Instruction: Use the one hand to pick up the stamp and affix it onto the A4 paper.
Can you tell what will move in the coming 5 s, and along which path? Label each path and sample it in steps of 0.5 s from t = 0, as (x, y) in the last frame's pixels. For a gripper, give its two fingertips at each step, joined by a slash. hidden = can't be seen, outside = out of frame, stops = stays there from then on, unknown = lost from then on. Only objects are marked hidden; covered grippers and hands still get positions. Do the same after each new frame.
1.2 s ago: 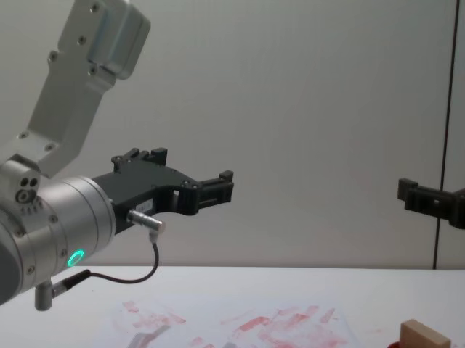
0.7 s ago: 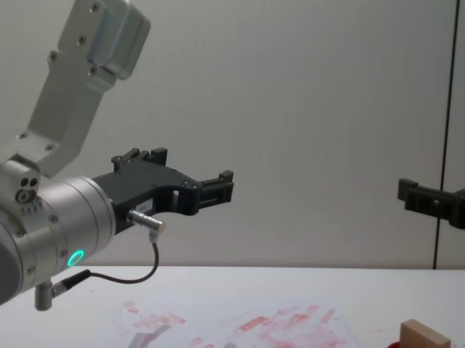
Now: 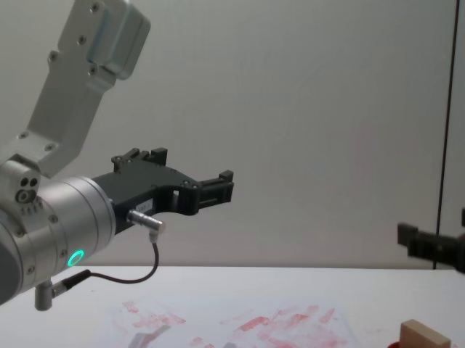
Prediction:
wooden block stamp: (424, 344) (424, 344) (424, 344) (424, 342) (423, 340) (422, 338) (396, 294) (356, 284) (341, 320) (341, 347) hidden
right gripper: (403, 233)/(464, 217) (413, 289)/(464, 268) (413, 329)/(464, 304) (411, 340)/(457, 318) (411, 337)/(443, 323) (412, 334)/(429, 327) (386, 290)/(403, 283) (346, 280)/(364, 272) (331, 319)/(348, 311) (331, 347)/(347, 345) outside

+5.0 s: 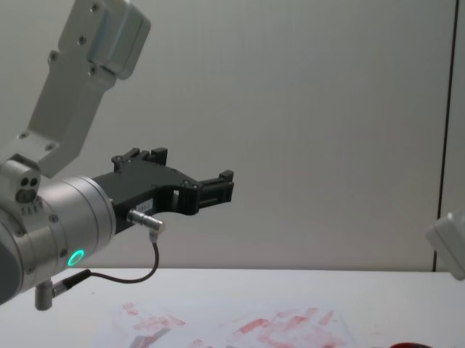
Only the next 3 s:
wooden block stamp: hidden (346, 347) (383, 286) (412, 301) (423, 332) (426, 344) (426, 346)
right gripper: outside (334, 347)/(350, 347) (372, 282)/(389, 274) (402, 299)/(419, 292) (411, 328)/(428, 319) (400, 339)/(438, 321) (386, 294)/(440, 274)

